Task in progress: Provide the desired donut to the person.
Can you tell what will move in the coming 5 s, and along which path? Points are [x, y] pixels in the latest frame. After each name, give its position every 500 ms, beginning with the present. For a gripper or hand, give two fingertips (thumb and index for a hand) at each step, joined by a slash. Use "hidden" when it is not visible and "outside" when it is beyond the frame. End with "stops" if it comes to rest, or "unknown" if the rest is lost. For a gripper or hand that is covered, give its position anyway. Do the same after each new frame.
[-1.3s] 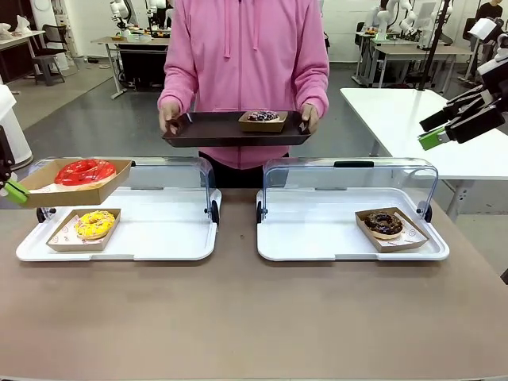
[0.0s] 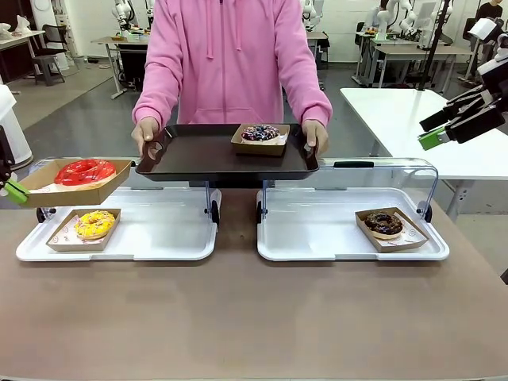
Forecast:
red glazed donut in paper box: [77, 181] [77, 181] [110, 148] [175, 124] [195, 132] [199, 140] [197, 143] [198, 142] [199, 140] [201, 138] [246, 130]
sprinkled chocolate donut in paper box: [260, 139] [260, 139] [260, 139] [260, 139] [260, 139] [260, 139] [260, 139] [261, 137] [261, 135] [261, 133] [288, 122]
dark serving tray: [228, 152] [228, 152] [228, 152] [228, 152] [228, 152] [228, 152] [228, 152] [229, 150] [231, 148] [232, 145] [272, 134]
hand on the left: [148, 140]/[142, 156] [148, 140]/[142, 156] [148, 140]/[142, 156] [148, 140]/[142, 156] [148, 140]/[142, 156] [148, 140]/[142, 156] [148, 140]/[142, 156] [150, 138]/[144, 154] [152, 137]/[147, 152] [154, 135]/[150, 150] [211, 131]/[215, 144]
hand on the right: [311, 145]/[319, 155] [311, 146]/[319, 155] [310, 146]/[319, 156] [310, 146]/[319, 156] [310, 146]/[319, 156] [310, 146]/[319, 156] [310, 146]/[319, 156] [310, 143]/[318, 153] [310, 140]/[318, 150] [310, 136]/[317, 147] [326, 120]/[333, 130]
robot's left gripper: [23, 200]/[23, 199] [23, 200]/[23, 199] [51, 160]/[52, 159] [148, 129]/[149, 129] [174, 138]/[174, 138] [174, 149]/[176, 142] [168, 147]/[173, 134] [154, 139]/[162, 122] [154, 143]/[163, 126] stops

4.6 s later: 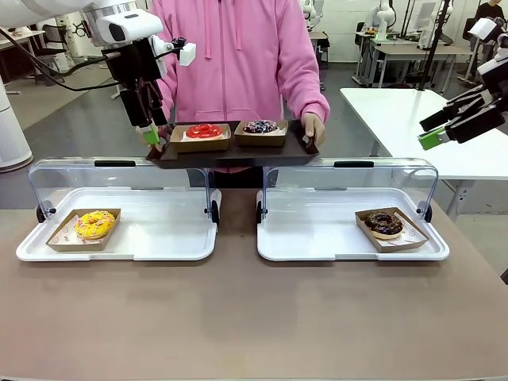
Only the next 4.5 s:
red glazed donut in paper box: [201, 137] [257, 128] [313, 119] [374, 133] [418, 143] [431, 147] stops
sprinkled chocolate donut in paper box: [261, 133] [295, 119] [329, 106] [364, 119] hidden hidden hidden [403, 132] stops
dark serving tray: [233, 144] [282, 132] [332, 119] [377, 132] [412, 140] [425, 142] stops
hand on the left: [155, 135]/[151, 149] [225, 129]/[231, 143] [296, 124]/[310, 137] [377, 137]/[385, 149] [434, 146]/[434, 159] [414, 156]/[409, 168] [352, 169]/[346, 179] [293, 181]/[285, 189] [281, 183]/[271, 192] [306, 183]/[297, 191]
hand on the right: [310, 136]/[317, 147] [331, 116]/[337, 125] [352, 97]/[357, 104] [365, 108]/[370, 113] outside outside outside outside outside outside
robot's left gripper: [154, 143]/[163, 127] [154, 143]/[163, 127] [112, 143]/[123, 127] [39, 179]/[55, 158] [1, 197]/[16, 171] outside outside stops

